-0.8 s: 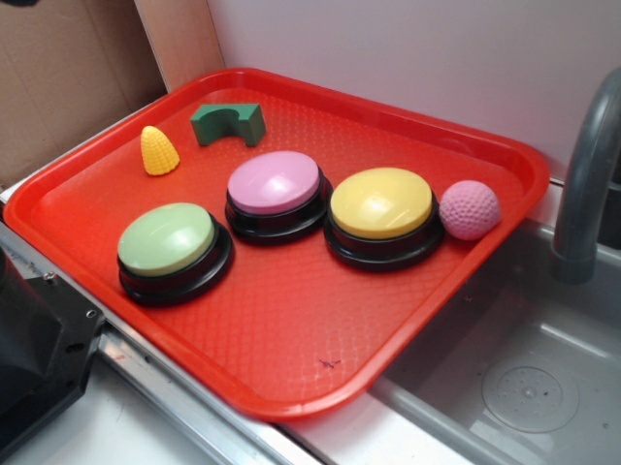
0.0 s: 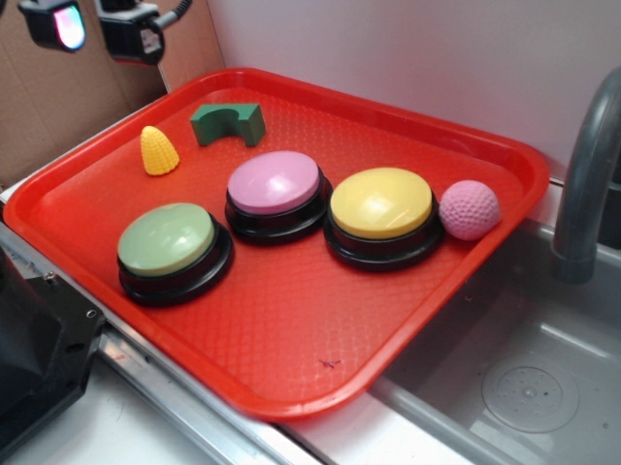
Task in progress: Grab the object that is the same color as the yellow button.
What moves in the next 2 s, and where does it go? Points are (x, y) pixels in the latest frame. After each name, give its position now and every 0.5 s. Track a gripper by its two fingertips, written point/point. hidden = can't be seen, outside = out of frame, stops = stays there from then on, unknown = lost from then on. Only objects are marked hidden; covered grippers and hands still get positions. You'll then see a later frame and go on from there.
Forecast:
yellow toy corn: (159, 152) (159, 152) (159, 152) (145, 135) (97, 73)
robot's right gripper: (69, 52)/(134, 63) (120, 105)/(174, 104) (139, 145)/(185, 147) (159, 165)/(191, 171) (100, 85)/(138, 88)

